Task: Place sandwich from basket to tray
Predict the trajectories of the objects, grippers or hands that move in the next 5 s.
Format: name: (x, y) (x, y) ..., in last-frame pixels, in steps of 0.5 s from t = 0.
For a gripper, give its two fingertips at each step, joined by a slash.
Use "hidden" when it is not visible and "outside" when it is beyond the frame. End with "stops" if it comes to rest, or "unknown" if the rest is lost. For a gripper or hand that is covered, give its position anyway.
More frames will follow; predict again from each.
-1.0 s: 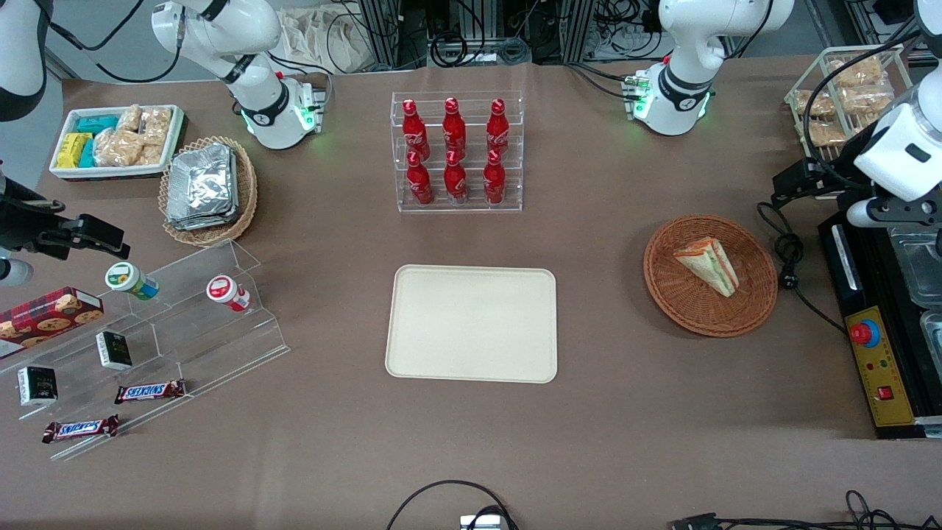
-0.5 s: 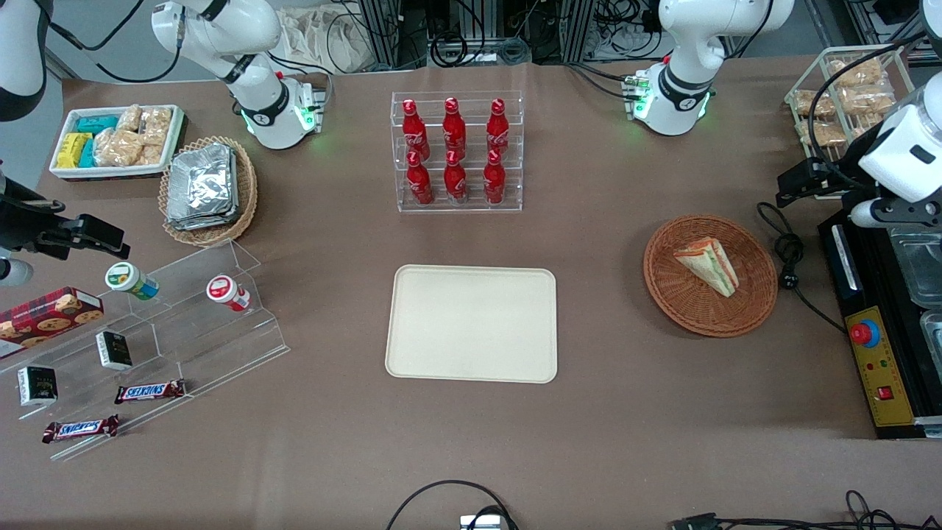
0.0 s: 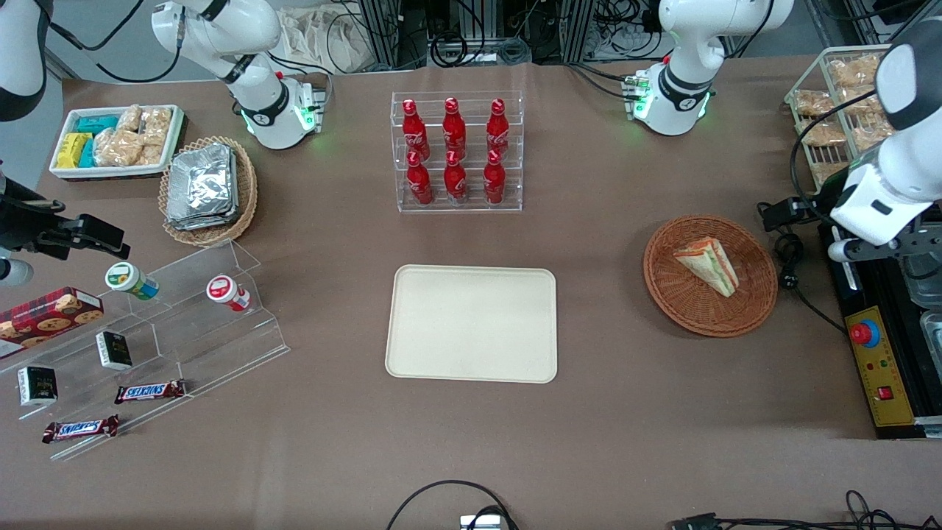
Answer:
triangular sandwich: (709, 265) (709, 265) (709, 265) (709, 265) (709, 265) (709, 265) (709, 265) (715, 272) (715, 283) (677, 299) (622, 312)
gripper: (768, 226)/(821, 219) (743, 233)/(785, 216) (728, 245)/(763, 225) (704, 257)/(734, 235) (692, 264)/(721, 244) (689, 267)/(717, 248) (697, 263)/(710, 256) (706, 262)/(714, 259) (718, 264)/(725, 264) (674, 281)/(682, 282) (621, 292)/(629, 294)

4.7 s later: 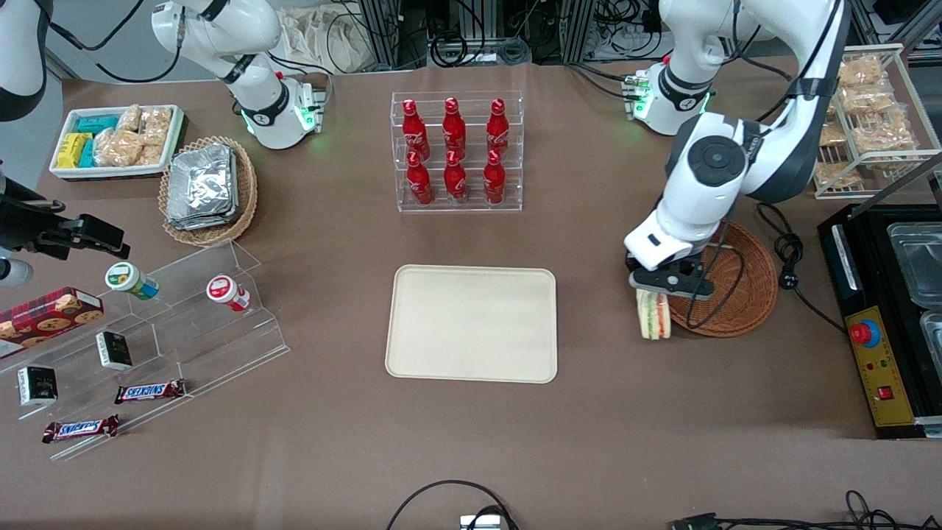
triangular sandwich: (652, 306) (597, 317) (557, 327) (536, 328) (527, 326) stops
gripper: (650, 285)/(658, 286) (592, 298)/(600, 300) (553, 307)/(562, 308) (529, 311)/(537, 313) (526, 311)/(533, 313) (513, 307)/(537, 311) (502, 310)/(542, 312) (510, 317)/(552, 313) (567, 321)/(612, 308) (663, 324)/(709, 301) (722, 304)/(775, 288)

